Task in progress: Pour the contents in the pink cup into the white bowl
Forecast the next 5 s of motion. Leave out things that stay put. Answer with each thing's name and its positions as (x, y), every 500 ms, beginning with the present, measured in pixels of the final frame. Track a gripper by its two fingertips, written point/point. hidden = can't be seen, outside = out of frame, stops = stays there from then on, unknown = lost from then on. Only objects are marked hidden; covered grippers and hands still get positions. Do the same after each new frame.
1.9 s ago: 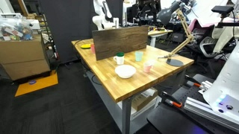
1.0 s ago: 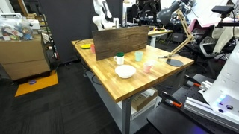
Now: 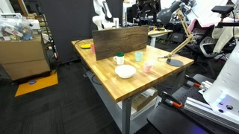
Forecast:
gripper: (154, 22)/(140, 26) (156, 22)/(142, 25) (163, 25)/(149, 27) (164, 25)/(150, 27) (174, 31)/(160, 33) (174, 31)/(160, 33) (170, 38)/(157, 39) (169, 43)/(157, 44) (169, 44)/(157, 44) (164, 48)/(154, 48) (164, 49)/(154, 48)

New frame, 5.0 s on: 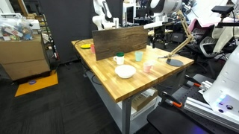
gripper: (164, 49)/(154, 48) (161, 50)/(153, 48) (162, 54)/(155, 51) (162, 54)/(155, 52) (163, 56)/(157, 54) (163, 56)/(157, 54) (159, 63)/(156, 59) (159, 63)/(156, 60) (159, 66)/(157, 62) (156, 68)/(154, 64) (154, 69)/(152, 66)

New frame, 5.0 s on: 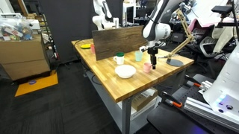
pink cup: (148, 67) (148, 67) (146, 67) (144, 67) (142, 64) (140, 62) (137, 62) (135, 62) (133, 60) (132, 60) (130, 61)
gripper: (154, 69)/(152, 66) (152, 70)/(151, 68) (151, 70)/(151, 70) (150, 70)/(150, 69) (149, 65)/(149, 64) (146, 64)/(145, 63) (144, 64)/(144, 64) (143, 64)/(142, 63) (140, 60)/(139, 59) (138, 59)/(137, 58) (136, 59)/(135, 59)

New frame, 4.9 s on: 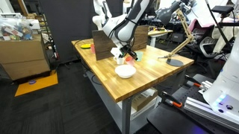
gripper: (136, 59)/(135, 59) (136, 60)/(135, 59) (138, 58)/(137, 57) (137, 55)/(136, 55) (136, 54)/(135, 54) (134, 52)/(133, 52) stops

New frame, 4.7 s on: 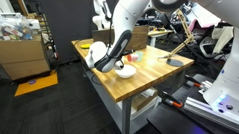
pink cup: (133, 57) (133, 57) (132, 57) (131, 59) (129, 62) (130, 61) (136, 55) (141, 56) (144, 65) (144, 68) (144, 70)
gripper: (134, 51)/(133, 51) (134, 51)/(133, 51) (133, 51)/(133, 51) (132, 52)/(131, 53) (133, 56)/(132, 56) (136, 57)/(135, 57) (142, 54)/(141, 54) (149, 55)/(149, 54) (151, 70)/(151, 68) (151, 71)/(151, 69) (150, 73)/(150, 72)

